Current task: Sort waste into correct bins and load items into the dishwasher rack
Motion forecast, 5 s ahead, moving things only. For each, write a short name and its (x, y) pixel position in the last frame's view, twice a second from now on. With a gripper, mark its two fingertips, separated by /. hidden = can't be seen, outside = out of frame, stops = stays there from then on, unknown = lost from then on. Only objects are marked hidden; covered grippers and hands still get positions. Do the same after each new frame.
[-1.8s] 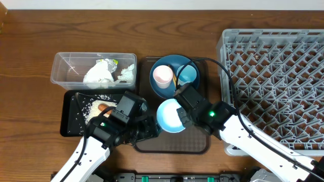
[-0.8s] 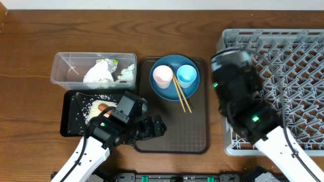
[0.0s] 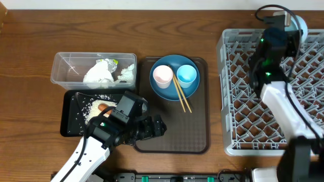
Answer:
light blue bowl: (294, 29) (284, 40) (274, 49) (264, 57) hidden hidden (262, 66) (258, 64) stops
robot's right gripper: (301, 31)/(301, 31) (290, 39)/(290, 39) (281, 44)/(281, 44) (256, 49)/(259, 47) (240, 51)/(244, 49) (257, 44)/(257, 44) (277, 56)/(277, 56) (262, 58)/(262, 58) (258, 55)/(258, 55) (267, 58)/(267, 58) (264, 60)/(264, 60)

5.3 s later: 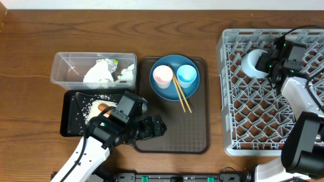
robot's left gripper: (145, 134)/(166, 128) (145, 134)/(166, 128) (145, 134)/(166, 128) (145, 134)/(166, 128) (144, 128)/(166, 122) (136, 112)/(160, 103) (141, 83)/(166, 74) (151, 79)/(169, 73) (144, 79)/(159, 72) (147, 78)/(158, 73) (152, 81)/(155, 79)
robot's right gripper: (264, 57)/(264, 57) (267, 49)/(268, 49) (243, 80)/(251, 84) (212, 90)/(232, 91) (206, 109)/(229, 110) (210, 109)/(233, 109) (210, 104)/(234, 104) stops

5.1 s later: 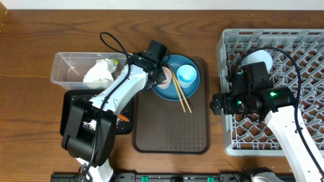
pink cup: (162, 77) (154, 66) (172, 78) (188, 90) (194, 100) (195, 103) (195, 103) (197, 103) (199, 101) (208, 93) (225, 84)
robot's left gripper: (153, 80)/(154, 79) (146, 69)/(146, 69) (160, 79)/(161, 79) (179, 89)/(180, 89) (183, 98)/(183, 98) (184, 99)/(185, 99) (185, 100)/(185, 100) (183, 101)/(185, 101) (175, 101)/(179, 102) (161, 98)/(174, 99) (155, 97)/(178, 99)
robot's right gripper: (211, 105)/(234, 105) (211, 106)/(235, 105) (199, 113)/(217, 105) (202, 121)/(209, 105) (202, 126)/(203, 104) (202, 122)/(201, 101) (202, 119)/(200, 101) (203, 116)/(202, 101) (207, 112)/(206, 99) (214, 104)/(216, 93) (231, 88)/(240, 87)

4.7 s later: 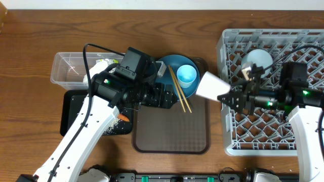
pink cup: (213, 87) (233, 82) (256, 84) (260, 91) (246, 92) (248, 88) (246, 90) (245, 93) (244, 93) (241, 94) (239, 94)
robot's right gripper: (219, 95)/(225, 88) (235, 87)/(246, 88) (254, 90)/(269, 94) (257, 97)/(272, 102) (242, 97)/(259, 99) (244, 91)/(261, 94) (241, 93)/(257, 96) (241, 95)/(257, 97) (239, 95)/(258, 98) (237, 95)/(259, 98) (234, 96)/(261, 100)

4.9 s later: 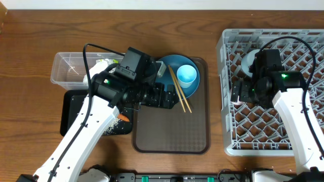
light blue cup: (186, 76) (186, 76) (186, 76) (186, 76) (186, 76) (186, 76) (186, 76) (186, 76) (186, 77) (183, 71) (186, 68)
robot's left gripper: (155, 97)/(178, 99) (155, 97)/(178, 99) (155, 97)/(178, 99) (155, 97)/(178, 99) (161, 83)/(183, 87) (164, 69)/(187, 68) (173, 73)/(184, 72) (175, 77)/(180, 76) (177, 77)/(178, 76) (173, 72)/(174, 71) (175, 69)/(176, 69)
robot's right gripper: (234, 96)/(261, 100) (234, 97)/(261, 101) (234, 97)/(261, 101) (234, 94)/(260, 101) (233, 96)/(259, 103) (233, 96)/(259, 104) (233, 96)/(259, 104) (232, 96)/(259, 104) (232, 96)/(258, 104) (232, 96)/(258, 104) (219, 103)/(242, 105)

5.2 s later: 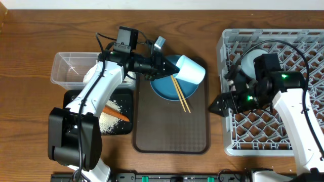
light blue cup: (190, 70) (197, 87) (199, 91) (202, 95) (204, 99) (204, 99) (204, 99) (207, 101) (222, 108) (238, 114) (251, 119)
robot's left gripper: (178, 71)/(179, 71) (188, 88)/(188, 87) (196, 95)/(196, 95) (194, 97)/(195, 96) (190, 109)/(192, 109) (185, 113)/(187, 113) (188, 121)/(190, 122) (188, 130)/(190, 131) (174, 121)/(181, 122) (164, 117)/(187, 123) (164, 118)/(187, 123)
robot's right gripper: (208, 110)/(225, 105) (205, 113)/(214, 99) (206, 111)/(213, 101) (207, 110)/(212, 101) (207, 109)/(212, 101) (207, 109)/(212, 100) (207, 109)/(213, 100) (208, 104)/(213, 96) (217, 102)/(226, 98) (239, 107)/(254, 109) (252, 115)/(270, 119)

